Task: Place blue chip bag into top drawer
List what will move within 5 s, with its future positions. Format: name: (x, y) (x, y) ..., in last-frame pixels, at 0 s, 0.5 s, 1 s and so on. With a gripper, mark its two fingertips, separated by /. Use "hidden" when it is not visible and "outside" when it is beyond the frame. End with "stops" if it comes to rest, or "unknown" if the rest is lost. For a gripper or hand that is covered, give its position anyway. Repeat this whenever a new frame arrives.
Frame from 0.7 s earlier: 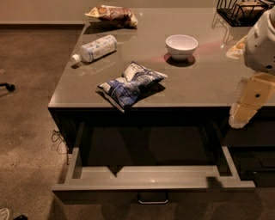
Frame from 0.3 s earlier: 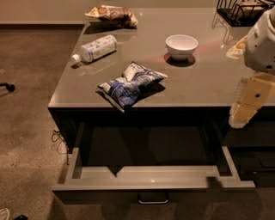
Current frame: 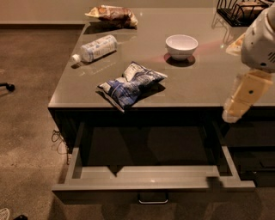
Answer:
blue chip bag: (131, 85) (131, 85) (131, 85) (131, 85) (131, 85) (131, 85) (131, 84) (130, 82) (130, 80) (136, 57) (139, 63)
robot gripper: (229, 119)/(228, 51) (190, 91)/(202, 32) (171, 87)/(186, 33) (161, 94)/(176, 44) (142, 105)/(156, 57) (133, 105)/(143, 66) (131, 100)/(138, 71) (132, 92)/(137, 74) (134, 84)/(136, 77) (142, 65)/(145, 58) (144, 70)/(147, 63)

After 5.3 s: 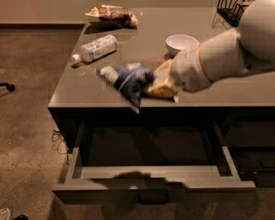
blue chip bag: (139, 84) (132, 115) (130, 129) (129, 135) (128, 140) (127, 141) (126, 142) (134, 159) stops
robot gripper: (145, 91)/(148, 83) (139, 119)/(142, 111) (136, 132)/(139, 124) (135, 137)/(137, 130) (133, 143)/(135, 136) (130, 143)/(133, 136) (127, 143)/(130, 132) (123, 155)/(134, 123) (123, 162)/(137, 117) (128, 165)/(143, 118) (138, 170)/(157, 121)

